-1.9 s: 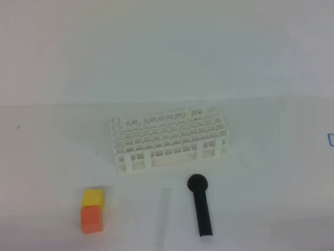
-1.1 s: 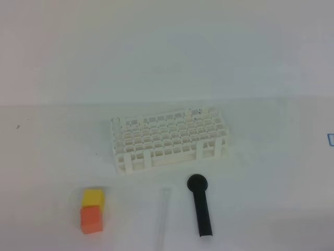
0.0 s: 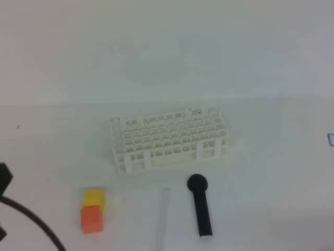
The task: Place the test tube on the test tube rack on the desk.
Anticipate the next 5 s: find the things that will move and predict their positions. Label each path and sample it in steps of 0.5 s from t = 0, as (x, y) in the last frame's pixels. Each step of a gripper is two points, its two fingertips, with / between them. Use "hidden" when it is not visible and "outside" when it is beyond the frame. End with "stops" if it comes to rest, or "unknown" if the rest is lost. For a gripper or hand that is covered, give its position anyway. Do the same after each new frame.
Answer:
left gripper: (10, 177)/(4, 165) (100, 169)/(99, 163) (94, 196)/(92, 187) (127, 218)/(111, 202) (138, 220)/(117, 218) (149, 223)/(124, 234) (164, 223)/(137, 240) (183, 220)/(156, 234) (177, 240)/(150, 242) (168, 247)/(149, 245) (160, 247)/(150, 245)

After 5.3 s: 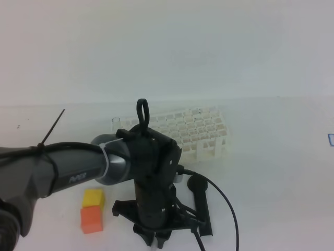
clear glass test tube: (157, 223) (179, 173) (191, 152) (194, 155) (218, 186) (233, 210) (233, 209) (236, 205) (234, 204) (238, 197) (251, 180)
left gripper: (160, 247)/(149, 245) (180, 192)/(172, 188) (195, 172)/(187, 165) (206, 178)/(195, 170) (229, 210)/(219, 198) (240, 234)/(231, 220) (241, 234)/(232, 221) (246, 235)/(238, 221) (248, 235)/(236, 219) (248, 232)/(236, 218) (244, 227)/(237, 218)
right gripper: outside outside outside outside (295, 203)/(301, 188) (273, 202)/(280, 182) (237, 201)/(246, 172) (219, 183)/(221, 169) (217, 182)/(220, 169) (220, 175)/(224, 163) (232, 158)/(239, 147)

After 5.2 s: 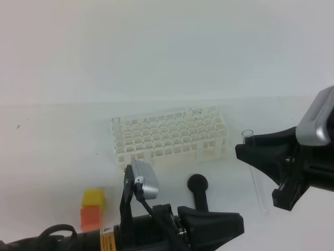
clear glass test tube: (256, 173) (253, 176) (250, 179) (248, 180) (247, 182) (246, 183) (245, 183) (245, 183) (250, 175) (272, 159) (280, 164)
left gripper: (243, 225)/(238, 218) (237, 223)/(232, 215) (152, 165)/(145, 155) (101, 206)/(95, 199) (61, 239)/(54, 233) outside outside outside outside outside outside
right gripper: (236, 151)/(245, 141) (233, 154)/(242, 143) (230, 156)/(239, 145) (228, 158)/(236, 147) (227, 160)/(234, 149) (226, 161)/(233, 149) (225, 162)/(232, 150) (225, 162)/(232, 150) (231, 155)/(240, 145) (254, 142)/(264, 132) (265, 149)/(275, 138)

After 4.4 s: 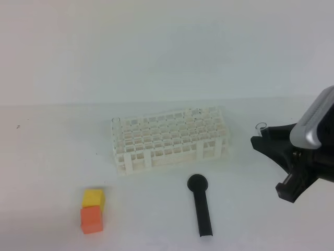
clear glass test tube: (271, 158) (279, 163) (235, 108) (153, 110) (126, 114) (124, 122) (124, 125) (126, 136) (127, 142) stops
right gripper: (252, 141)/(262, 131) (264, 148)/(274, 137) (216, 91)/(228, 83) (138, 92)/(149, 86) (112, 96)/(122, 91) (110, 104)/(120, 98) (110, 108)/(121, 101) (111, 109)/(122, 101) (136, 108)/(151, 99) (256, 79)/(267, 72) (320, 64)/(329, 58)

